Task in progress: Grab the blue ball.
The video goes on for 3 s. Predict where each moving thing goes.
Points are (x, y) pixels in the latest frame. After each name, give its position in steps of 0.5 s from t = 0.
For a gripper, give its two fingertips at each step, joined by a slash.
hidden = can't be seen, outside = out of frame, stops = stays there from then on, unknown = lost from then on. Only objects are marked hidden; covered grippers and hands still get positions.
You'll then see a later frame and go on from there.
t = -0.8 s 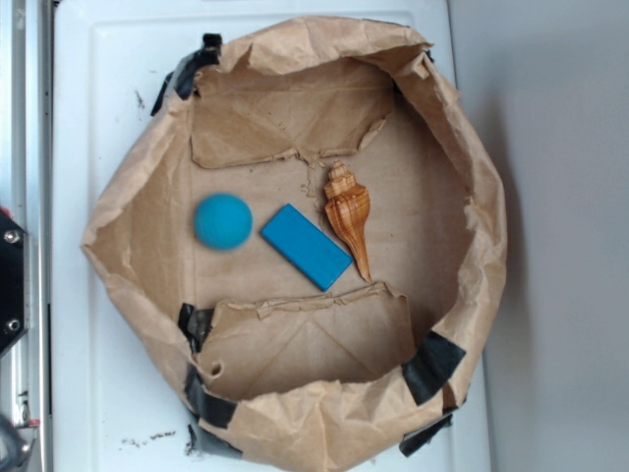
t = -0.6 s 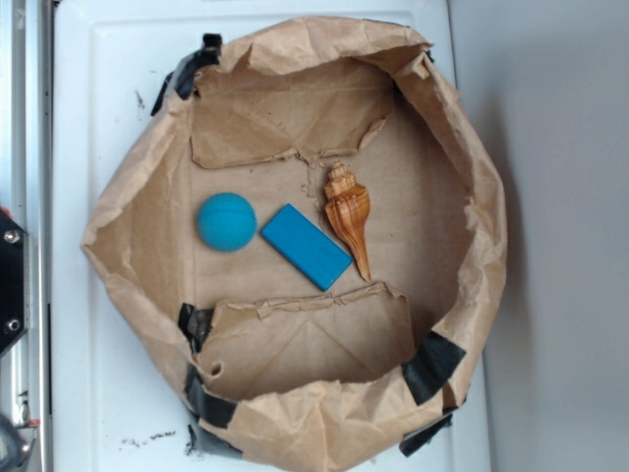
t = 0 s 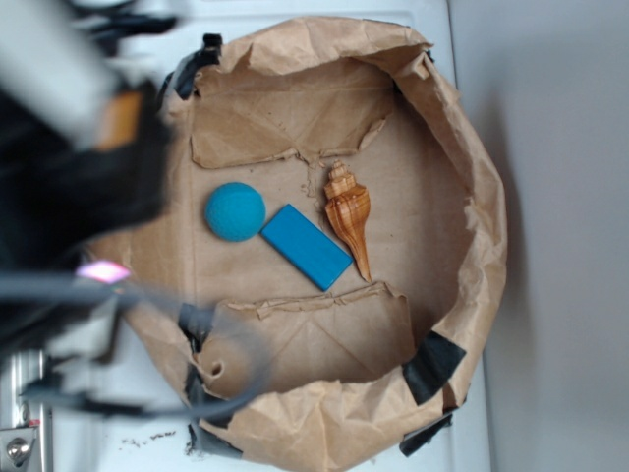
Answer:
black robot gripper: (74, 265)/(113, 182) (187, 230)/(232, 137) (190, 226)/(238, 156) (199, 229)/(244, 173) (210, 240)/(251, 188) (219, 252)/(259, 200) (226, 250)/(265, 200)

